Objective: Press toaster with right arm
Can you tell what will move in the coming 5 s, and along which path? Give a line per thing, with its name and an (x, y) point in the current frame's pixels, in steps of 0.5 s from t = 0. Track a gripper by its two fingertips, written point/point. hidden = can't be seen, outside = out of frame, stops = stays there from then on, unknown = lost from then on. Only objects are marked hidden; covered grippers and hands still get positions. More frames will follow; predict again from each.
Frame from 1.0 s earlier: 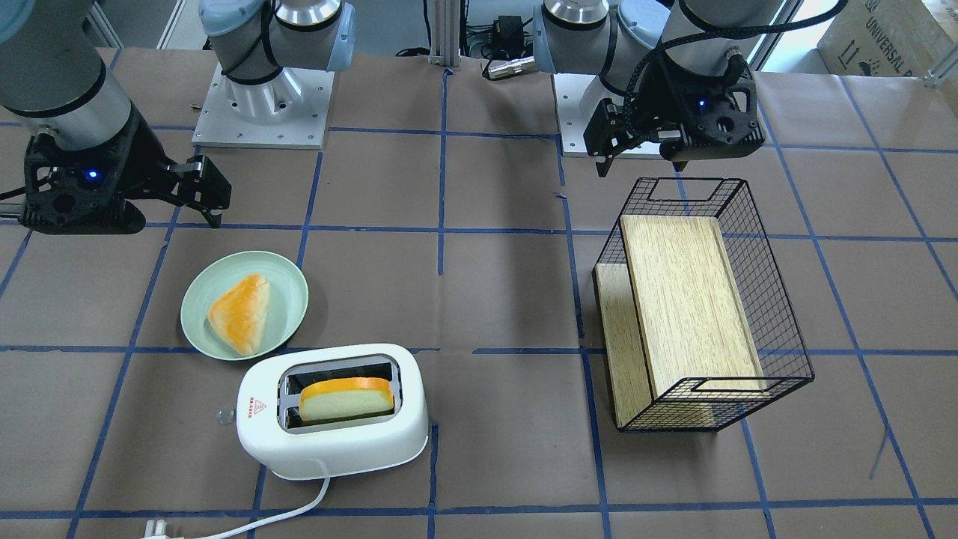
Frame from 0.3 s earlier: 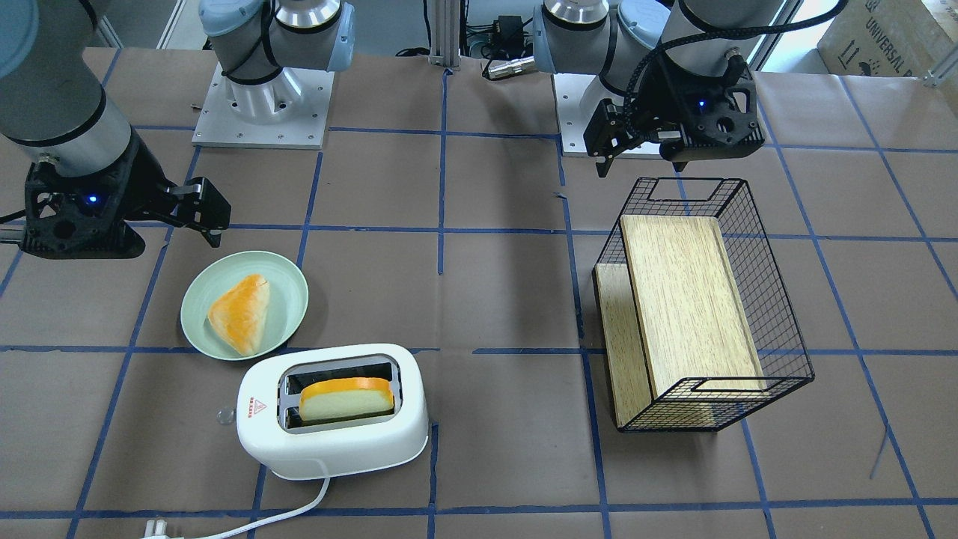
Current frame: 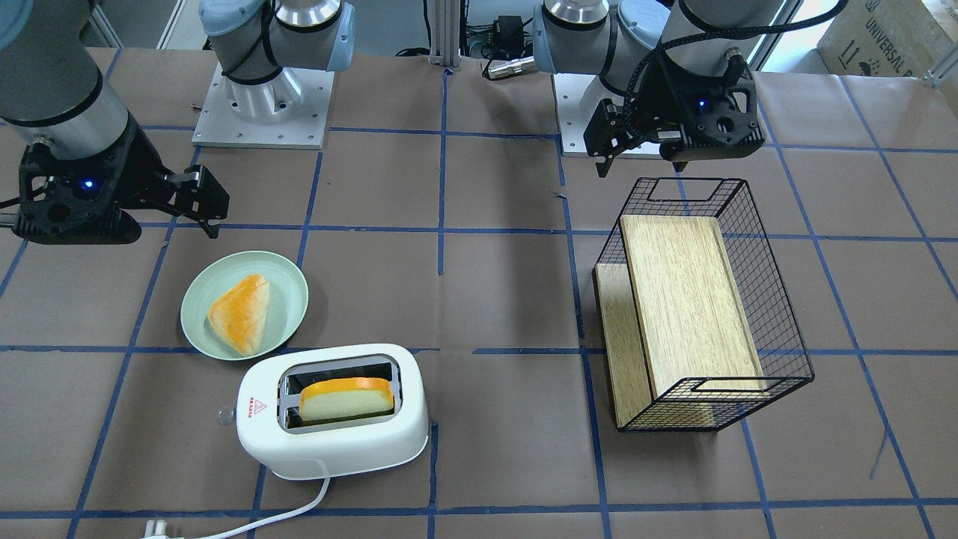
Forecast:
left gripper: (213, 237)/(124, 238) (210, 199)/(120, 201) (207, 209)/(117, 211) (201, 232)/(124, 234) (182, 284)/(169, 283) (197, 326)/(187, 327) (212, 367)/(206, 370) (227, 408)/(224, 414) (230, 411)/(227, 417) stops

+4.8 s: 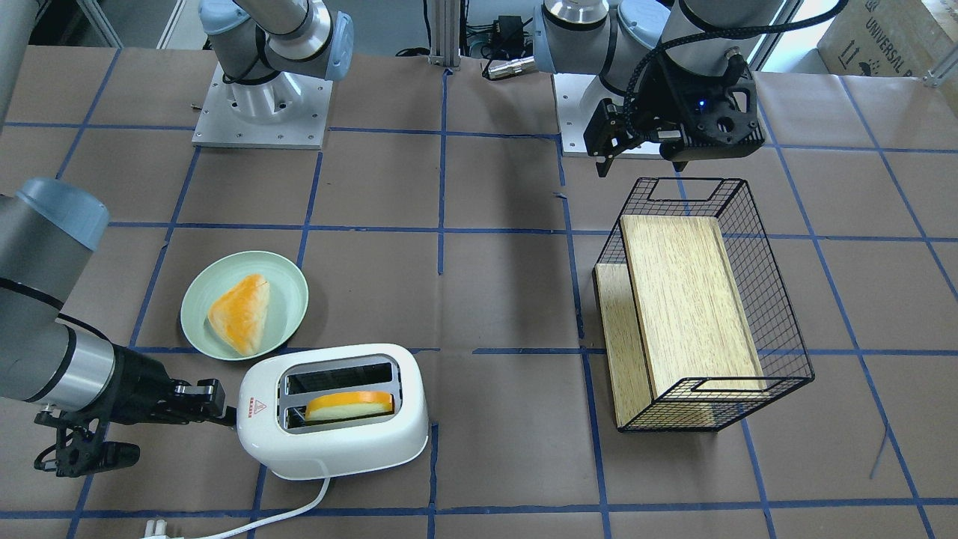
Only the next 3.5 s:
left gripper: (235, 415)/(232, 421) (236, 417)/(233, 423) (233, 411)/(219, 418) (223, 390)/(174, 398) (213, 370)/(129, 378) (218, 329)/(127, 337) (227, 282)/(137, 289) (235, 236)/(147, 242)

